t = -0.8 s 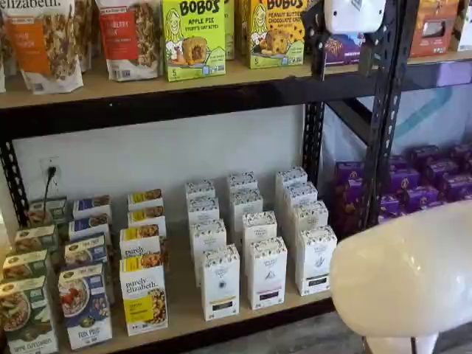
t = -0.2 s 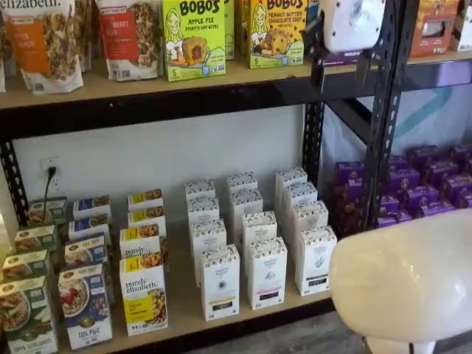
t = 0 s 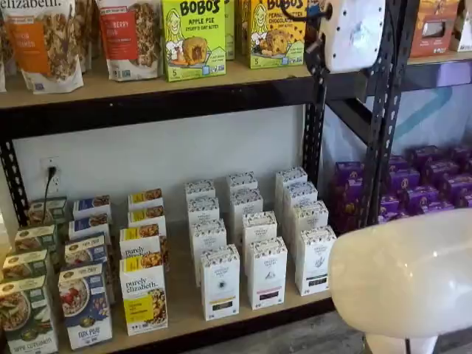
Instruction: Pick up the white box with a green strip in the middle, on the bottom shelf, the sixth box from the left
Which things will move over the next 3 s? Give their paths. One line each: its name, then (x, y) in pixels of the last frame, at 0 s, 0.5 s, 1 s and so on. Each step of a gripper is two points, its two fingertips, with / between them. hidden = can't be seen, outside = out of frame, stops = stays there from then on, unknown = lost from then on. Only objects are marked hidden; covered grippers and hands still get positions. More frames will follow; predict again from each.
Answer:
white gripper with black fingers: (322, 108)/(362, 103) (322, 164)/(358, 160) (320, 208)/(351, 205) (312, 228)/(340, 224) (301, 238)/(329, 234) (300, 243)/(328, 238) (304, 246)/(331, 240)

